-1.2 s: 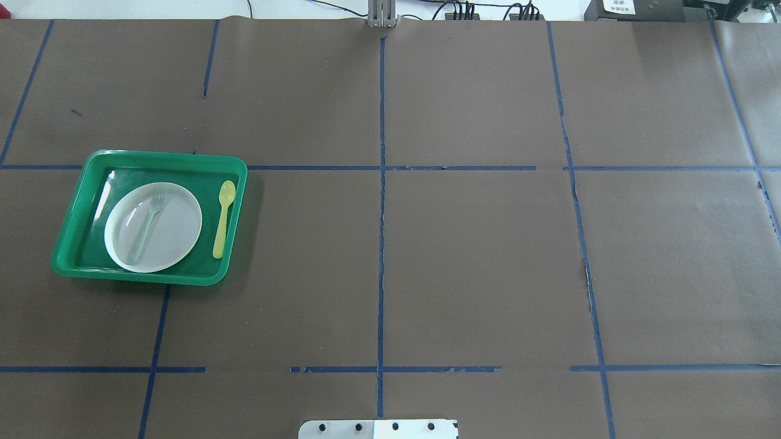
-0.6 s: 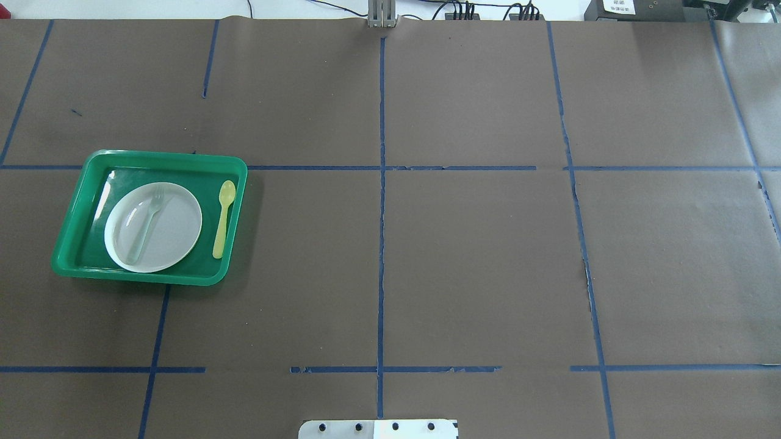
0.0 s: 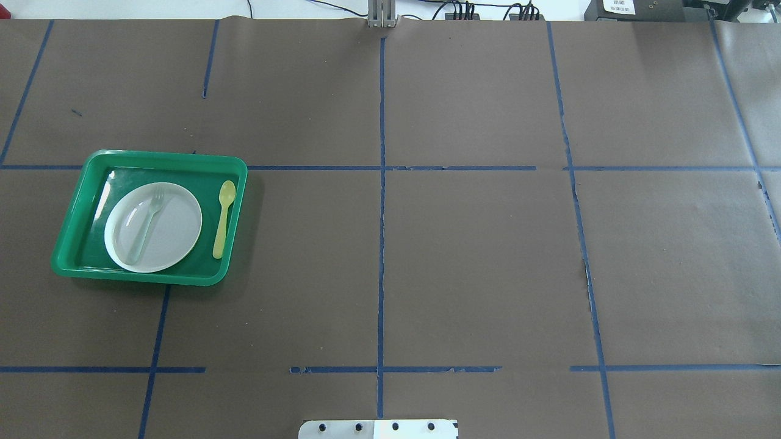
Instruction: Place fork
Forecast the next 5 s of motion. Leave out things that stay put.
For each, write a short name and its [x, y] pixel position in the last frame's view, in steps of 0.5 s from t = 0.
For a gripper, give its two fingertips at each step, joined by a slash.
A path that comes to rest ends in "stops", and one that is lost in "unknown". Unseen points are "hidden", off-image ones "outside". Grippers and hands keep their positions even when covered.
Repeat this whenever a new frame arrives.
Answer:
pale green plastic fork: [148, 224] [148, 224] [148, 224] [148, 224] [148, 224] [148, 224] [148, 224] [150, 224] [131, 218] [107, 211] [96, 210]
robot's left gripper: outside [30, 154]/[79, 164] [102, 191]/[147, 199] [126, 208]/[168, 214] [129, 211]/[166, 217] [132, 213]/[163, 218] [137, 214]/[160, 218] [149, 220]/[155, 221] [136, 214]/[143, 215] [98, 201]/[105, 202] [90, 205]/[97, 205]

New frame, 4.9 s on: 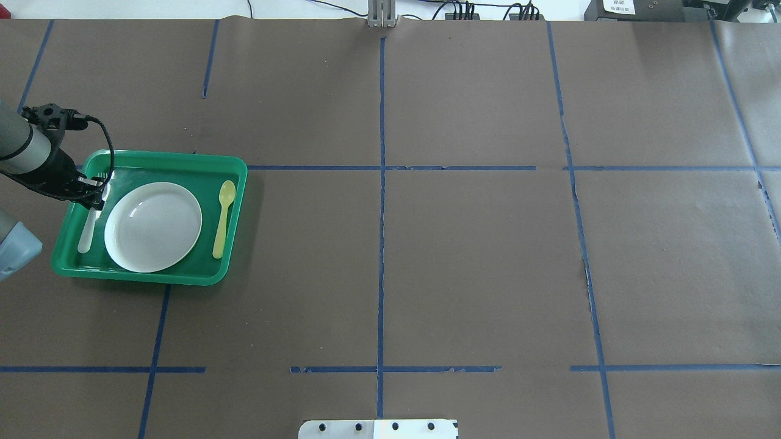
robot's left gripper: [91, 204]/[98, 205] [78, 201]/[104, 204] [24, 148]/[70, 160] outside outside outside outside stops

